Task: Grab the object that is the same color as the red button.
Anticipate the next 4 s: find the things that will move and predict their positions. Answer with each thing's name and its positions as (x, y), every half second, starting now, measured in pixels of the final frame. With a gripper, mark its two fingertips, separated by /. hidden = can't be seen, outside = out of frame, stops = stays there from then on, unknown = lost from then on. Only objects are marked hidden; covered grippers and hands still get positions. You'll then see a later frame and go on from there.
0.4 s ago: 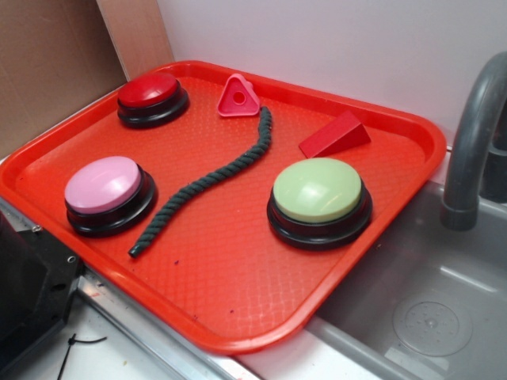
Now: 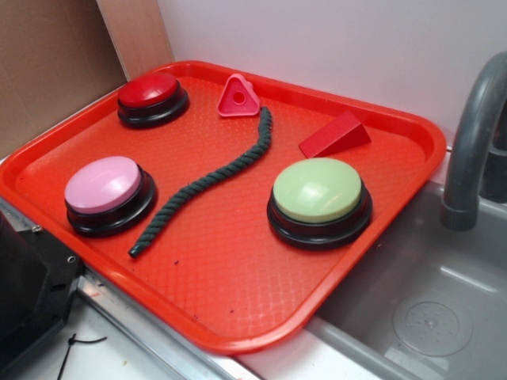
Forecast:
red wedge block: (336, 135) (336, 135) (336, 135) (336, 135) (336, 135) (336, 135) (311, 112) (236, 49) (157, 8)
robot's right gripper: outside outside/(102, 12) (175, 32)/(222, 47) (270, 80)/(317, 93) (311, 112)/(354, 126) (328, 131)/(368, 150) (324, 131)/(355, 147) (244, 49)/(277, 58) outside/(159, 1)

